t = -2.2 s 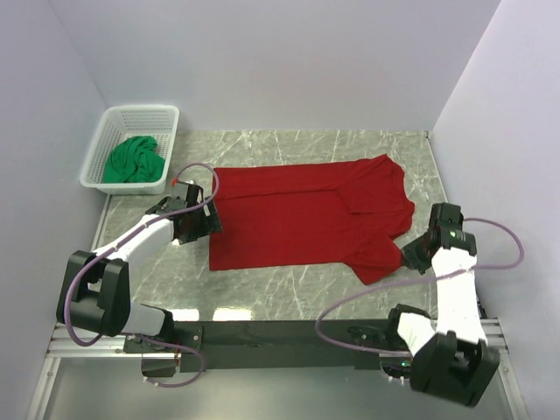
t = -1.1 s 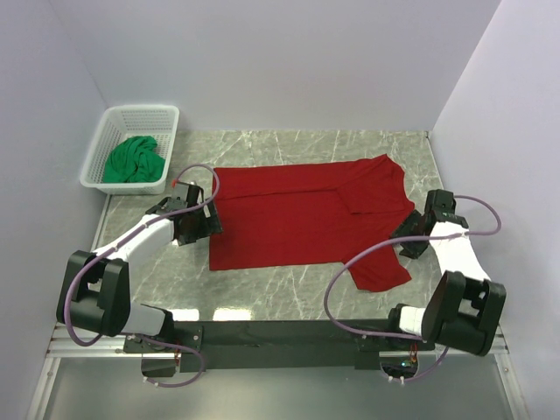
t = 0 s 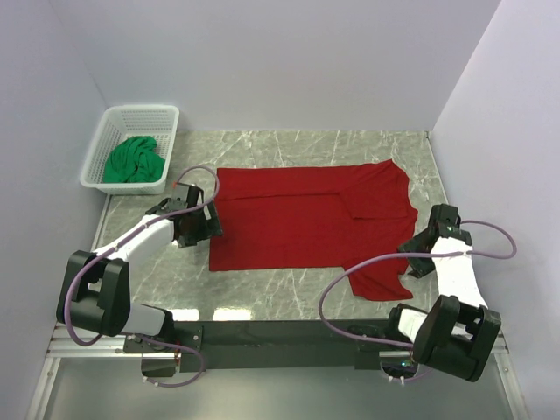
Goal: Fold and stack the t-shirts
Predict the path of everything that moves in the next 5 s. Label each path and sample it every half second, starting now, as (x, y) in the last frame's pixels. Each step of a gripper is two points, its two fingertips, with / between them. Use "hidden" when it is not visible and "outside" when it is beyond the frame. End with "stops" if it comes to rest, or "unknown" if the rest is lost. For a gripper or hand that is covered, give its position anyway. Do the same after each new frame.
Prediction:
red t-shirt: (318, 222) (318, 222) (318, 222) (318, 222) (318, 222) (318, 222) (320, 219) (321, 211) (322, 205) stops
robot's left gripper: (197, 243)/(221, 235) (209, 260)/(226, 255) (207, 264)/(226, 260) (208, 264)/(217, 262) (213, 263)/(214, 263) (213, 263)/(214, 263) (207, 246)/(207, 246) (209, 221)/(210, 221) (212, 215)/(213, 214) (215, 212)/(215, 212) (207, 212)/(220, 206)
robot's right gripper: (400, 259)/(409, 272) (410, 253)/(418, 265) (412, 255)/(419, 266) (404, 259)/(411, 271) (402, 260)/(409, 271) (404, 265)/(404, 265) (412, 247)/(412, 247) (411, 229)/(411, 229) (408, 213)/(408, 213) (405, 213)/(405, 213) (403, 208)/(406, 213)

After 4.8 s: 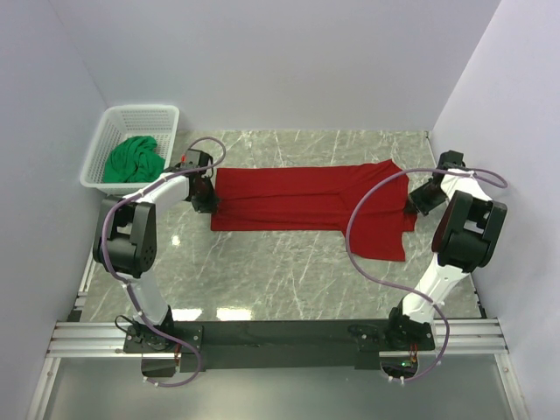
robot's left gripper: (215, 211)/(215, 211) (195, 209)/(220, 199) (181, 225)/(207, 216) (183, 225)/(207, 217) (187, 225)/(211, 218) (188, 228)/(211, 220) stops
robot's right gripper: (405, 212)/(405, 212) (403, 207)/(413, 218) (392, 250)/(404, 263) (390, 250)/(391, 250) (389, 199)/(389, 199) (374, 178)/(374, 178) (373, 169)/(373, 169) (369, 165)/(377, 176) (355, 192)/(364, 204) (350, 191)/(357, 200) (346, 158)/(352, 167)

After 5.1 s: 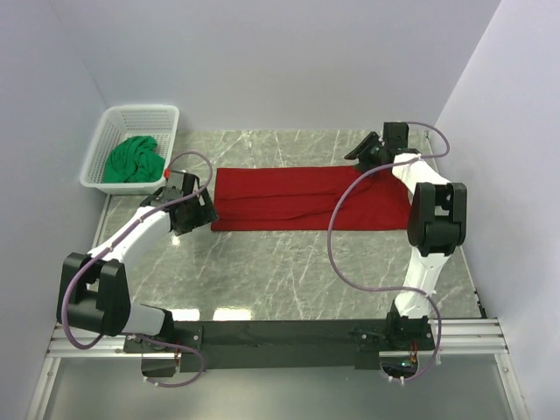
red t-shirt: (315, 198) (315, 198) (315, 198) (315, 198) (315, 197) (315, 197) (314, 198) (311, 206) (307, 217) stops
robot's left gripper: (192, 229)/(215, 219) (222, 224)/(235, 220) (225, 225)/(238, 221) (226, 224)/(238, 221) (225, 226)/(238, 223) (223, 225)/(236, 222) (218, 220)/(231, 216) (210, 235)/(222, 230) (192, 237)/(216, 227) (186, 228)/(210, 219) (185, 226)/(209, 218)
robot's right gripper: (345, 158)/(352, 166) (309, 196)/(315, 198) (290, 212)/(299, 218) (287, 209)/(295, 216) (289, 184)/(297, 191) (318, 178)/(327, 184) (375, 212)/(383, 219) (397, 227)/(402, 237) (386, 214)/(392, 223) (342, 190)/(349, 196) (345, 198)/(352, 203)

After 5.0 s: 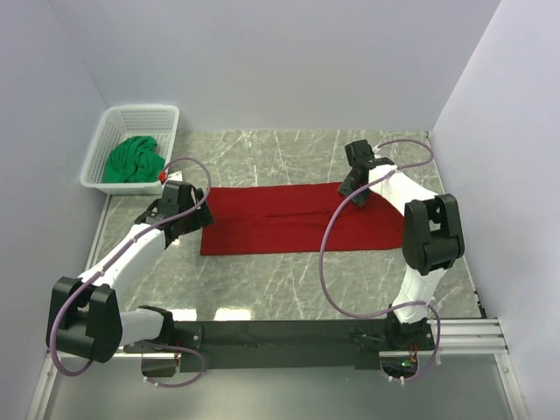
red t-shirt: (308, 217) (308, 217) (308, 217) (308, 217) (308, 217) (308, 217) (309, 217) (312, 218) (313, 219) (311, 219) (316, 208)
robot's left gripper: (185, 226)/(209, 218) (185, 226)/(209, 218) (185, 226)/(209, 218) (185, 226)/(209, 218) (185, 226)/(209, 218) (191, 226)/(215, 218) (200, 234)/(219, 227) (201, 240)/(218, 233) (213, 211)/(234, 205) (225, 210)/(240, 206) (219, 228)/(230, 220)
robot's right gripper: (344, 198)/(352, 203) (344, 202)/(348, 205) (341, 197)/(341, 197) (329, 192)/(329, 192) (320, 193)/(325, 194) (380, 198)/(393, 208) (404, 237)/(409, 245) (412, 240)/(415, 248) (409, 235)/(413, 247) (403, 235)/(403, 235) (397, 181)/(397, 181)

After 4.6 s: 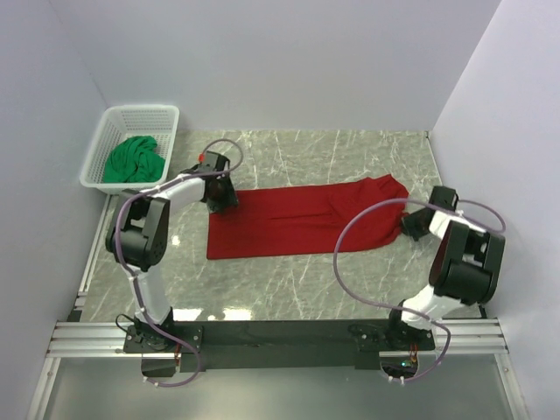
red t-shirt: (311, 219) (317, 203) (315, 207) (315, 207) (316, 210) (321, 220) (326, 231) (325, 232) (318, 233) (312, 233) (303, 233)
robot's left gripper: (223, 212)/(235, 207) (234, 235)/(246, 225) (224, 235)/(246, 224) (213, 232)/(230, 227) (219, 239)/(225, 238) (209, 263)/(229, 258) (194, 236)/(219, 226) (194, 232)/(219, 222) stops
robot's right gripper: (400, 228)/(400, 228) (401, 164)/(401, 164) (403, 172)/(413, 181) (317, 204)/(326, 206) (286, 233)/(296, 232) (313, 262)/(323, 261) (300, 223)/(310, 223) (309, 170)/(318, 173) (310, 175)/(317, 178) (309, 180)/(309, 180) (265, 183)/(265, 183)

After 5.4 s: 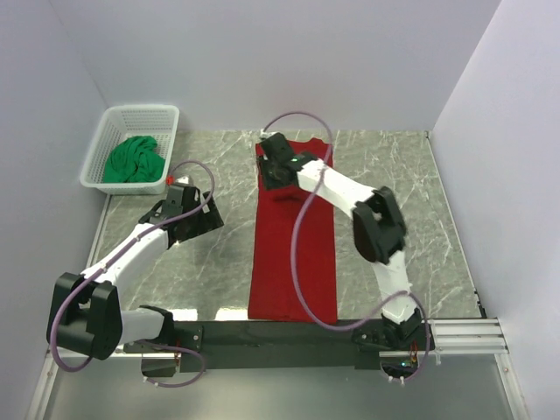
red t-shirt: (293, 232) (293, 232) (293, 232) (293, 229) (295, 217) (295, 217) (295, 217) (295, 217) (295, 217) (295, 221) (294, 227)
robot's left gripper: (197, 233)/(222, 223) (225, 238)/(246, 229) (249, 227)/(260, 223) (260, 222)/(263, 221) (256, 210)/(269, 205) (235, 252)/(258, 249) (235, 291)/(257, 291) (241, 292)/(257, 293) (252, 293)/(256, 293) (253, 293)/(256, 294) (250, 307)/(250, 307)
robot's right gripper: (266, 186)/(274, 184) (331, 215)/(337, 216) (326, 223)/(331, 225) (325, 216)/(325, 216) (328, 199)/(331, 200) (324, 239)/(339, 242) (335, 280)/(348, 282) (331, 287)/(346, 288) (331, 296)/(344, 297) (331, 300)/(334, 300) (337, 308)/(337, 308)

